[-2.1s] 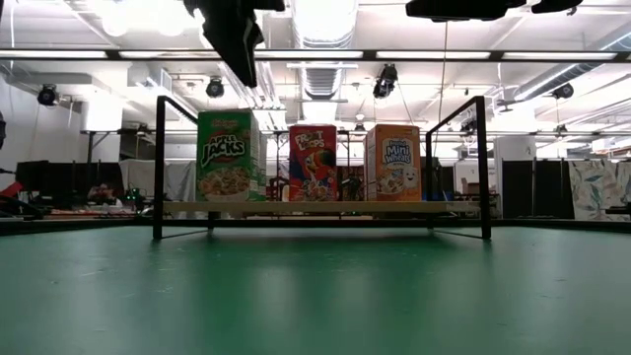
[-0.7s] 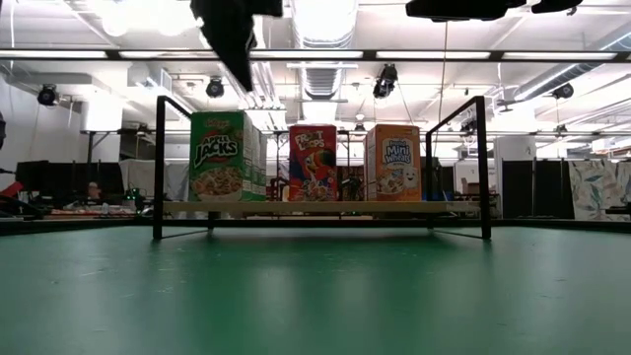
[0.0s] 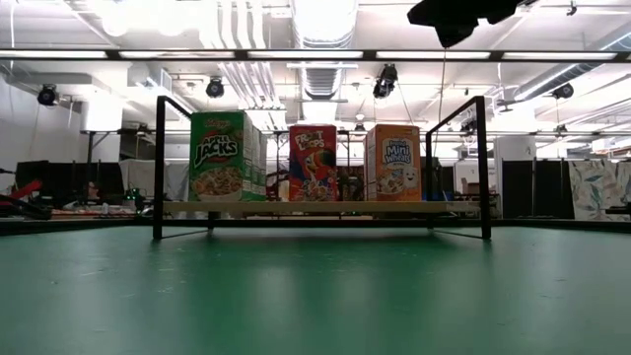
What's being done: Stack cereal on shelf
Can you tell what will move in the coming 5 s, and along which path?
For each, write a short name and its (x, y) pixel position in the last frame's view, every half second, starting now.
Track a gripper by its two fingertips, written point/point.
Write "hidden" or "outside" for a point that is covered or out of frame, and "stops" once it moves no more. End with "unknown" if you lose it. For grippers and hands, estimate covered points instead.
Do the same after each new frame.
red Froot Loops box: hidden hidden hidden hidden hidden hidden hidden (591, 120) (500, 121) (409, 121) (332, 125)
robot's right gripper: (411, 15)/(410, 15) outside outside outside outside outside outside (606, 42)/(598, 62) (461, 9)/(459, 30) (379, 37)/(380, 49) (331, 96)/(330, 100)

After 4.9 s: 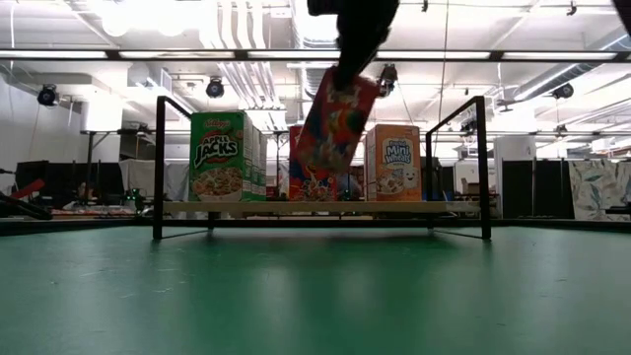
red Froot Loops box: (336, 121) (317, 138) (298, 155) (300, 155) (300, 155) (300, 155) (301, 155) (307, 154) (313, 154) stops
robot's right gripper: (339, 89)/(338, 93) (313, 116)/(312, 118) (312, 118)/(313, 121) (316, 118)/(315, 121) (319, 119)/(319, 122) (319, 119)/(319, 122) (319, 119)/(319, 122) (320, 120)/(320, 122) (335, 120)/(333, 122) (332, 120)/(332, 122) (324, 118)/(325, 120)

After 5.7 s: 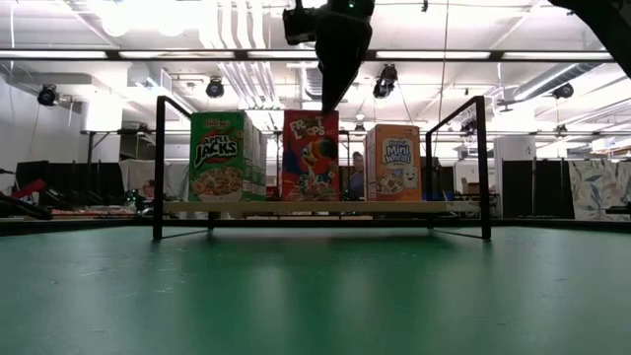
robot's right gripper: (326, 114)/(326, 117) (340, 60)/(339, 70) (375, 57)/(363, 60) outside outside outside outside outside outside outside outside

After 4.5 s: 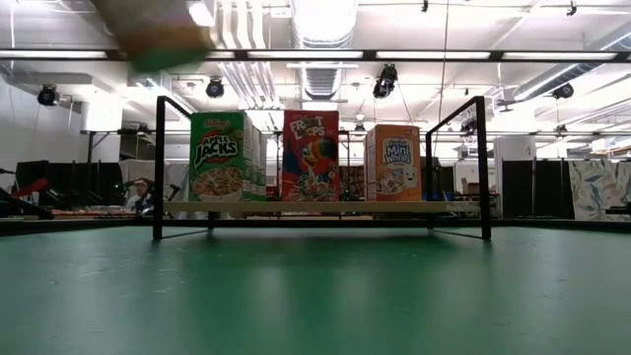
orange Mini Wheats box: (152, 14) hidden (377, 49) (400, 94) (403, 125) (401, 149) (399, 155) stops
robot's left gripper: outside outside (352, 21)/(361, 15) (377, 59)/(389, 55) (383, 95)/(396, 93) (385, 105)/(401, 104) (381, 97)/(399, 97) outside outside outside outside
robot's right gripper: outside outside outside outside outside outside outside outside outside (397, 3)/(398, 9) (399, 78)/(399, 78)

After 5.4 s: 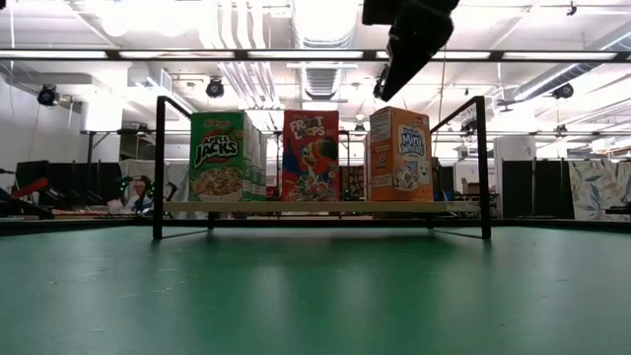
robot's right gripper: (384, 102)/(384, 102) (378, 114)/(378, 114) (378, 118)/(378, 118) (361, 66)/(361, 66) (390, 78)/(383, 87) (403, 112)/(394, 118) (398, 117)/(394, 124) (394, 110)/(392, 118) (385, 107)/(385, 110) (396, 126)/(396, 126) (399, 132)/(399, 132)

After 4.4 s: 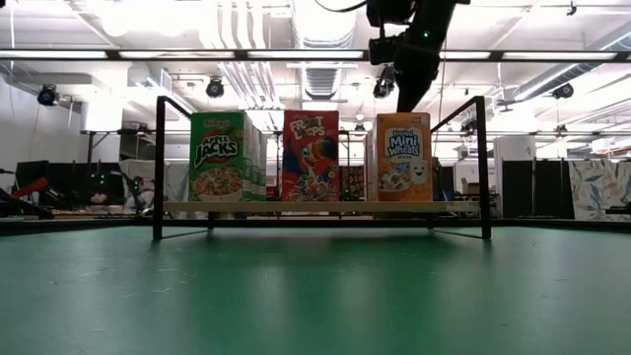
robot's right gripper: (396, 124)/(396, 124) (399, 132)/(399, 132) (398, 130)/(399, 130) (400, 125)/(401, 125) (378, 123)/(378, 124) (371, 127)/(371, 127) (372, 126)/(372, 126) (367, 110)/(367, 111) (380, 103)/(381, 103) (379, 113)/(379, 113) (380, 112)/(380, 112)

